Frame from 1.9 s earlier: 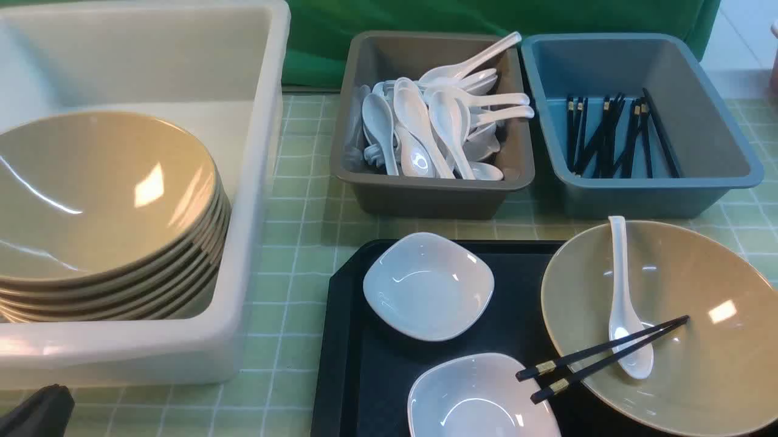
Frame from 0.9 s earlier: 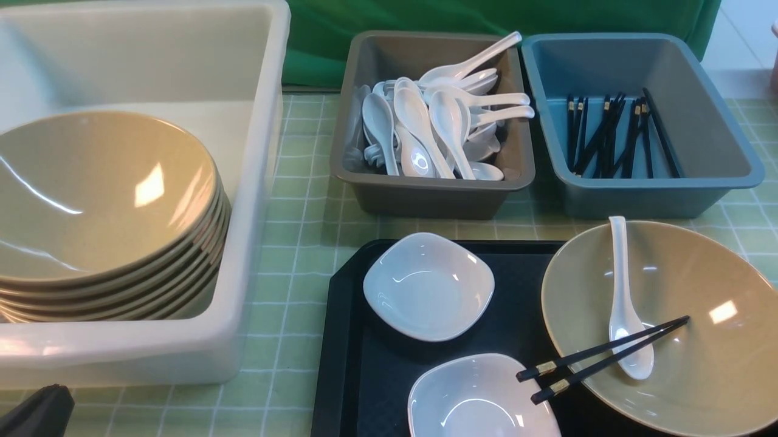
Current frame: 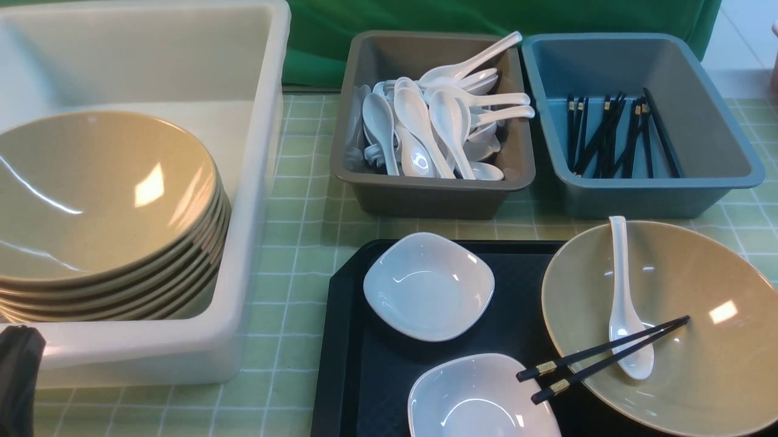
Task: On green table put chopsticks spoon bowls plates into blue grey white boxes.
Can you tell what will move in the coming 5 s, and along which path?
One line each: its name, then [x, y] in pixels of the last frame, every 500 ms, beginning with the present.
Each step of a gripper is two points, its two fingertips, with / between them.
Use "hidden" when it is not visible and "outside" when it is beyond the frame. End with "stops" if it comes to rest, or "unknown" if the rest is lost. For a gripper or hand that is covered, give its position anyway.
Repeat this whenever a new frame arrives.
black chopstick with gold band: [603, 347] [603, 347] [603, 347] [604, 349] [604, 350] [589, 342] [588, 279] [596, 204] [598, 162] [601, 120] [595, 133]
black chopstick with gold band: [610, 358] [610, 358] [610, 358] [609, 357] [607, 356] [590, 347] [589, 284] [596, 209] [598, 167] [601, 125] [593, 140]
robot's left gripper: [29, 337]/[29, 337] outside outside [178, 270]/[179, 270] [234, 282]/[235, 282] [235, 283]/[235, 283] [235, 283]/[235, 283] [240, 278]/[240, 278] [285, 256]/[285, 256] [292, 267]/[292, 267] [289, 261]/[289, 261]
robot's right gripper: outside outside outside [672, 345]/[677, 317] [619, 357]/[613, 318] [601, 332]/[598, 320] [592, 298]/[590, 286] [622, 121]/[627, 112] [631, 66]/[639, 64] [622, 95]/[637, 90] [626, 138]/[651, 123]

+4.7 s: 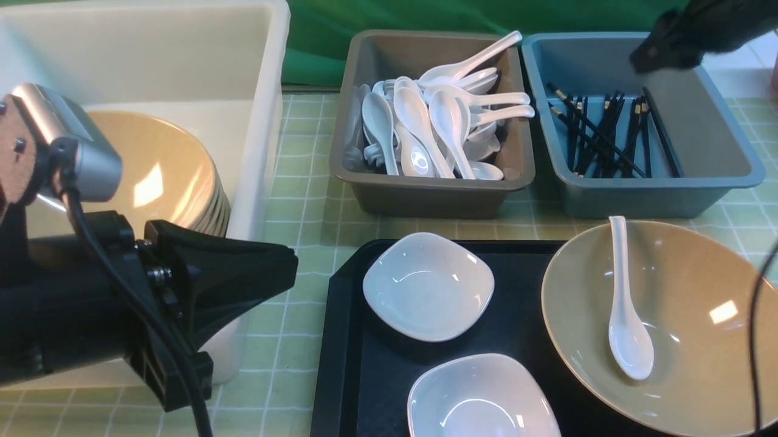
white soup spoon: [627, 306] [627, 306] [626, 291] [618, 217] [560, 152] [467, 94] [450, 119] [447, 143] stops
robot's left gripper: [290, 270]/[290, 270] [290, 262]/[290, 262] [302, 299]/[302, 299] [305, 309]/[305, 310] [280, 235]/[280, 235] [281, 237]/[281, 237] [261, 242]/[267, 247] [305, 305]/[336, 334] [401, 301]/[438, 315] [536, 257]/[578, 259] [575, 286]/[576, 286]
robot's right gripper: [641, 50]/[665, 40] [635, 254]/[662, 242] [600, 278]/[627, 272] [611, 258]/[626, 254] [499, 57]/[512, 55] [441, 74]/[453, 74] [464, 60]/[486, 51] [560, 150]/[581, 134] [681, 344]/[706, 318] [772, 344]/outside outside

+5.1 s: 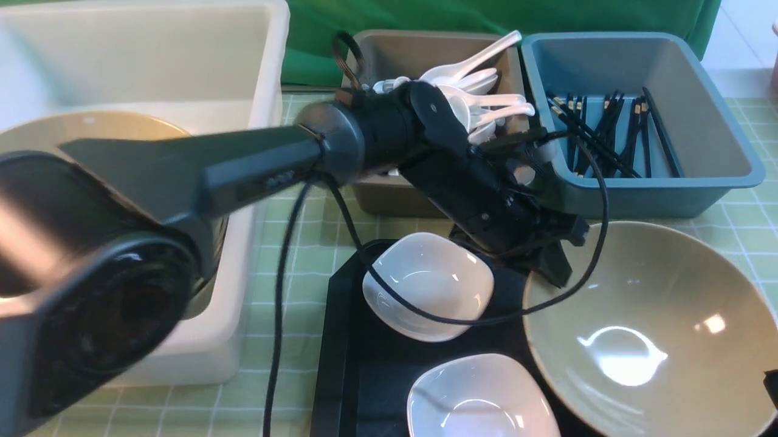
large beige bowl: [653, 334] [460, 189] [258, 102] [84, 167] [84, 184] stops
small white dish: [428, 286] [428, 286] [428, 286] [428, 286] [428, 286] [428, 286] [428, 286] [428, 287] [437, 292] [409, 232] [367, 157]
robot's left gripper: [568, 282]/[569, 282] [447, 101]/[449, 101] [54, 43]/[55, 41] outside outside outside/[0, 145] [315, 238]/[381, 240] [381, 252]/[427, 268] [394, 285]/[415, 293] [392, 241]/[393, 242] [71, 105]/[73, 105]
robot's right gripper: [777, 347]/outside outside [646, 219]/[647, 217] [612, 229]/[613, 227] [613, 237]/[614, 235] [614, 233]/[616, 229] [649, 180]/[651, 173] [662, 220]/[663, 213] [662, 224]/[663, 214] [662, 224]/[664, 212] [651, 167]/[653, 153]

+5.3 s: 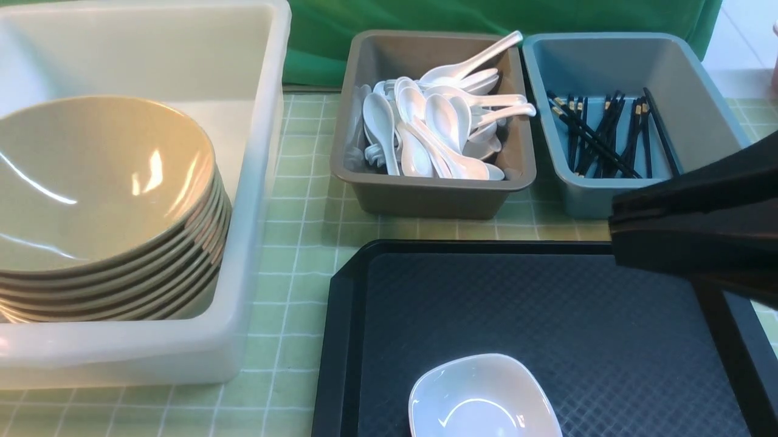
small white dish: [483, 414] [483, 414] [483, 414] [483, 414] [483, 414] [488, 413] [435, 319] [343, 177] hidden hidden hidden
robot's left gripper: outside outside outside outside [367, 306]/[423, 318] [411, 411]/[457, 419] [433, 381]/[434, 382] [15, 111]/[17, 111] outside outside outside
robot's right gripper: [633, 172]/[635, 157] [627, 166]/[630, 150] [626, 170]/[630, 152] [626, 189]/[628, 168] [627, 243]/[627, 218] [636, 301]/[632, 270] [638, 309]/[633, 276] [618, 190]/[615, 156] [592, 172]/[591, 162] [593, 195]/[593, 190] [592, 182]/[591, 176]

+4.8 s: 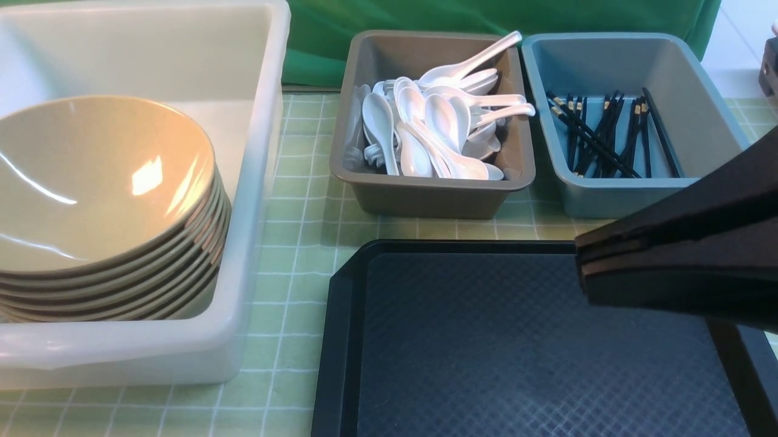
robot's left gripper: outside outside outside [202, 114]/[226, 114] [72, 296]/[72, 296] outside outside outside [37, 397]/[37, 397] [30, 390]/[30, 390] [65, 391]/[65, 391]
robot's right gripper: [593, 192]/[592, 187] [592, 182]/[591, 174] [591, 178]/[591, 168] [675, 130]/[680, 125] [765, 208]/[773, 204] [775, 276]/outside [774, 278]/outside [773, 278]/outside [772, 279]/outside [771, 280]/outside outside

